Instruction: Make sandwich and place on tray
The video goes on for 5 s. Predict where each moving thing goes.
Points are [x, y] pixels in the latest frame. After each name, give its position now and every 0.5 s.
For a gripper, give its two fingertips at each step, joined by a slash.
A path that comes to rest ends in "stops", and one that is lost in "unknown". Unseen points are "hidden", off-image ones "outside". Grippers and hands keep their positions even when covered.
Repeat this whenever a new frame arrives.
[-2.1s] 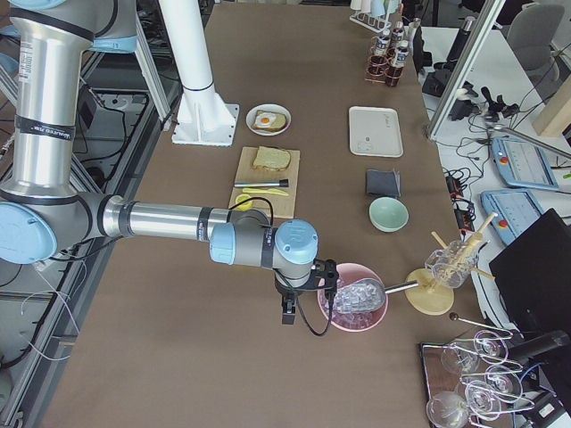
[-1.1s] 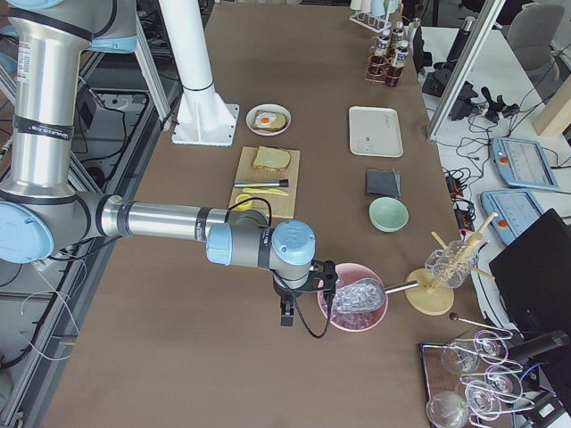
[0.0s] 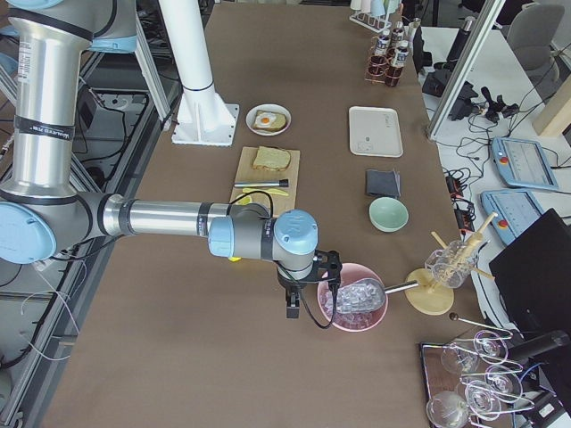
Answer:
robot's left gripper: outside outside [345, 5]/[340, 9] [348, 32]/[344, 36] [332, 63]/[329, 68] [321, 77]/[318, 83] stops
robot's right gripper: [293, 278]/[292, 310] [297, 267]/[299, 299] [308, 246]/[313, 276] [316, 224]/[319, 253] [316, 195]/[312, 220] [292, 165]/[285, 186] [269, 151]/[261, 170] [261, 150]/[255, 168] [262, 155]/[257, 170] [261, 160]/[257, 171] [260, 160]/[257, 170]

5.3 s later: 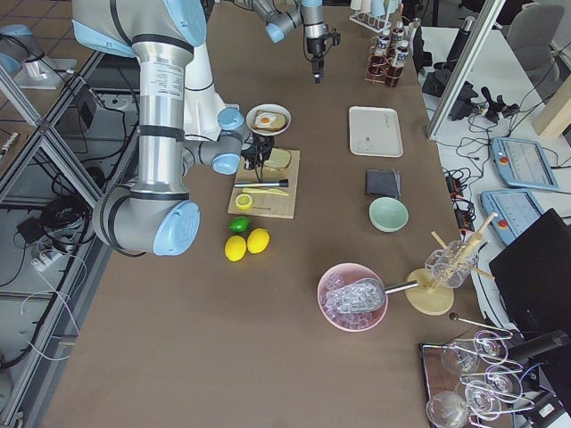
plain bread slice: [272, 158] [277, 149] [282, 139] [277, 129] [271, 118] stops
robot's right gripper: [259, 162]/[257, 167] [263, 159]/[263, 160] [269, 140]/[269, 140] [266, 116]/[266, 117] [255, 112]/[255, 113] [255, 112]/[255, 113] [257, 113]/[257, 114] [258, 115]/[258, 116] [266, 110]/[265, 123] [288, 124]/[284, 143] [314, 160]/[313, 179]

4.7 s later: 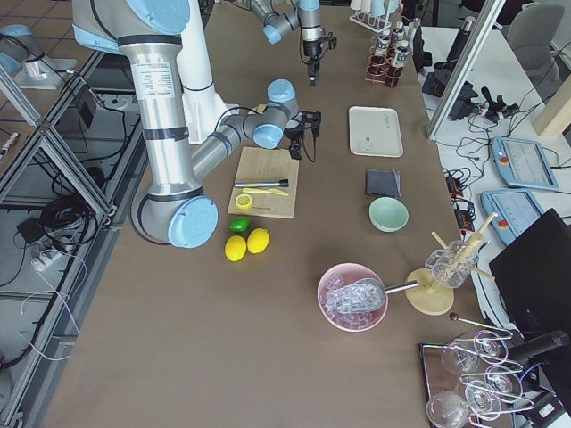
plain bread slice: [270, 115] [270, 115] [270, 115] [270, 115] [270, 115] [270, 115] [270, 115] [279, 113] [290, 110] [300, 107] [325, 109]
white plate with egg toast: [269, 119] [269, 119] [269, 119] [269, 119] [269, 119] [269, 119] [269, 119] [278, 117] [288, 115] [298, 113] [323, 115]
robot's left gripper: [315, 81]/[312, 86] [305, 86]/[302, 91] [293, 93]/[290, 99] [285, 97]/[283, 102] [279, 101]/[277, 105] [273, 106]/[271, 108] [271, 107]/[269, 109] [270, 109]/[270, 109] [276, 107]/[276, 107] [297, 101]/[297, 101] [330, 100]/[330, 100]
robot's right gripper: [301, 139]/[298, 158] [320, 181]/[322, 201] [320, 211]/[324, 236] [308, 236]/[312, 264] [307, 239]/[311, 268] [307, 240]/[311, 269] [307, 240]/[311, 269] [307, 241]/[311, 270] [307, 243]/[311, 272] stops

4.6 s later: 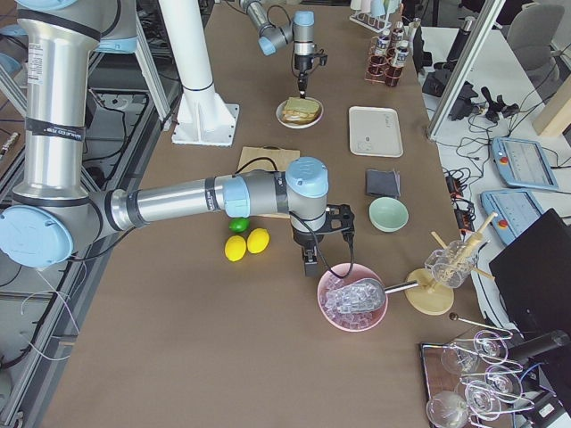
plain bread slice: [302, 107] [330, 110] [358, 113] [373, 116] [378, 120] stops
white plate with egg toast: [300, 112] [328, 115] [355, 117] [370, 121] [375, 125] stops
robot's left gripper: [302, 100]/[301, 100] [335, 100]/[335, 100] [360, 102]/[360, 102] [374, 104]/[374, 104] [376, 106]/[376, 107] [373, 106]/[372, 112] [366, 90]/[365, 98] [362, 56]/[361, 62] [365, 22]/[362, 27] outside outside
robot's right gripper: [306, 244]/[310, 273] [305, 246]/[307, 275] [304, 247]/[306, 276] [304, 247]/[307, 276] [303, 248]/[306, 278] [300, 251]/[302, 281] [293, 262]/[293, 292] [286, 274]/[285, 304] stops

